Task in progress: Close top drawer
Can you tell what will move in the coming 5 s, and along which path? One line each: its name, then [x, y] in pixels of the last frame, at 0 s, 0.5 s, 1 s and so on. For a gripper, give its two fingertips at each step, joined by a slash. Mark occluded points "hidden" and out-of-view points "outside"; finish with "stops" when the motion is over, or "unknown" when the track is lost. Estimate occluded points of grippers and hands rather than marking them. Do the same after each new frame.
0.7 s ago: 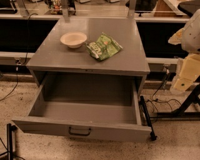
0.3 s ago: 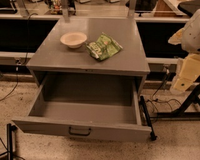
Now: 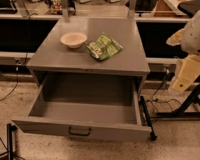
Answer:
robot gripper with yellow fingers: [167, 43]/[172, 93] [156, 49]/[161, 100] [148, 63]/[150, 109] [141, 82]/[140, 116] [136, 100]/[135, 114] [134, 109]/[134, 111] [129, 112]/[129, 115] [123, 121]/[122, 124] [118, 126]/[118, 129] [113, 130]/[113, 133] [110, 132]/[110, 135]

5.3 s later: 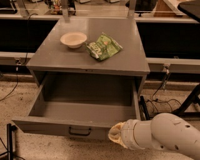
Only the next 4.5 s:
grey drawer with black handle: [86, 107] [86, 104] [87, 100] [88, 95] [89, 85] [89, 85] [89, 82] [90, 80] stops
robot gripper with yellow fingers: [109, 133]/[109, 136] [109, 130]/[109, 133] [109, 127]/[109, 129] [108, 121]/[108, 123] [106, 110]/[106, 112] [106, 106]/[106, 108] [107, 103]/[107, 105] [107, 101]/[107, 103] [107, 100]/[107, 102] [107, 99]/[107, 101]

